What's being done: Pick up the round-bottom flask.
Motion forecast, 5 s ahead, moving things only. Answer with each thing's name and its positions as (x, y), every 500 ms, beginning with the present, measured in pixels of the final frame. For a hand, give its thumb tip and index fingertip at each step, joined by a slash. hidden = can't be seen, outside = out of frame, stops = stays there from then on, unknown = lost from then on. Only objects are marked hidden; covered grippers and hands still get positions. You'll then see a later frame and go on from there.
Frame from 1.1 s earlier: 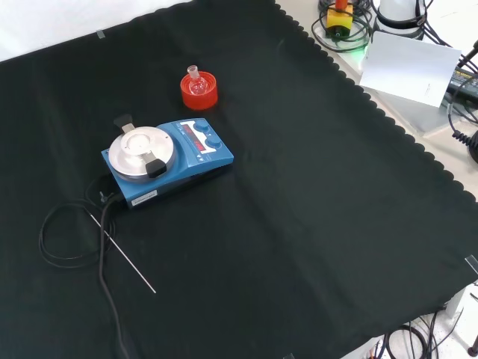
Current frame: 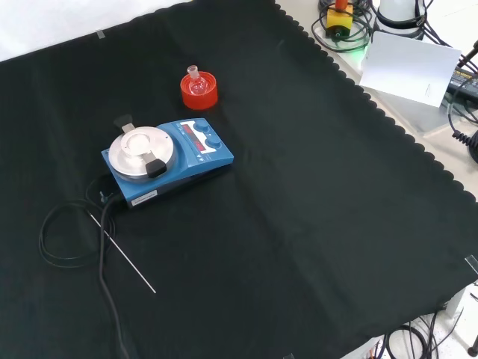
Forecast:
five-fingered robot hand: outside outside outside (190, 18)/(152, 7) (189, 36)/(150, 22) (193, 47)/(156, 37) (201, 65)/(168, 59) (204, 71)/(173, 66) (204, 74)/(175, 69) (205, 78)/(176, 72) (204, 78)/(176, 72)

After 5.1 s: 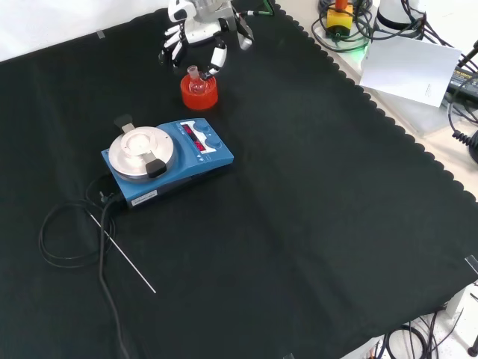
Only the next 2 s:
round-bottom glass flask: (197, 82) (197, 82) (197, 82) (197, 83) (191, 70)
five-fingered robot hand: (204, 78)/(176, 72) (202, 76)/(178, 70) (200, 76)/(178, 70) (201, 78)/(180, 70) (198, 65)/(178, 59)

